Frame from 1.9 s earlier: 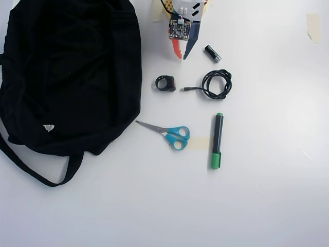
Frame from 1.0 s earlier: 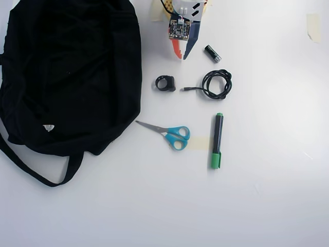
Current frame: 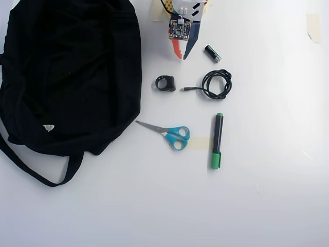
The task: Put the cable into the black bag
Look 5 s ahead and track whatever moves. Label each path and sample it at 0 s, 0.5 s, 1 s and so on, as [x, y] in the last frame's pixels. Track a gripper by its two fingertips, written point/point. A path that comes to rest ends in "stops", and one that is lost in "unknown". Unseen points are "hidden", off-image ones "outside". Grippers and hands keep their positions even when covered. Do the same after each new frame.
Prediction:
gripper: [183, 62]/[183, 62] [183, 62]/[183, 62] [185, 63]/[185, 63] [196, 83]/[196, 83] [207, 114]/[207, 114] [214, 140]/[214, 140] [216, 145]/[216, 145] [226, 142]/[225, 142] [216, 117]/[216, 116] [218, 93]/[218, 93] [219, 85]/[219, 85]

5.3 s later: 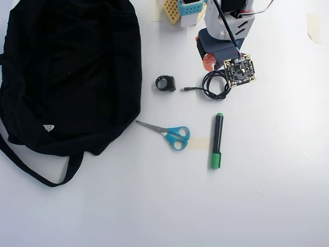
coiled black cable: [214, 85] [214, 85] [214, 85] [214, 85] [214, 85] [214, 85] [214, 85] [214, 85] [214, 85] [219, 85] [224, 88]
gripper: [219, 85]/[218, 85] [222, 83]/[214, 80] [220, 82]/[195, 72] [224, 90]/[197, 79] [235, 87]/[208, 77] [231, 88]/[205, 79] [225, 97]/[201, 87] [223, 100]/[199, 89] [222, 102]/[209, 96] [221, 102]/[221, 102] [229, 109]/[229, 109]

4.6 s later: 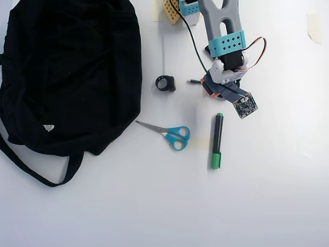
coiled black cable: [221, 85] [224, 88] [229, 83] [220, 79] [189, 84] [152, 81] [111, 64] [80, 48] [74, 44] [79, 52] [79, 52]
gripper: [221, 102]/[221, 102] [231, 107]/[231, 107] [238, 100]/[238, 100] [229, 97]/[228, 97] [191, 101]/[190, 101] [153, 98]/[153, 98] [105, 84]/[105, 84] [50, 35]/[50, 35] [64, 36]/[77, 28] [167, 103]/[166, 101] [197, 93]/[197, 93]

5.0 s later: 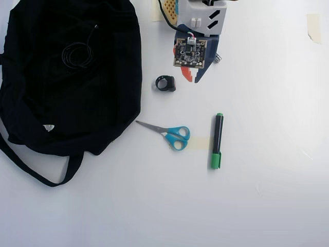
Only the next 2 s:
gripper: [197, 93]/[197, 93] [208, 68]/[208, 68] [201, 65]/[201, 65] [199, 62]/[199, 62] [199, 62]/[199, 62]

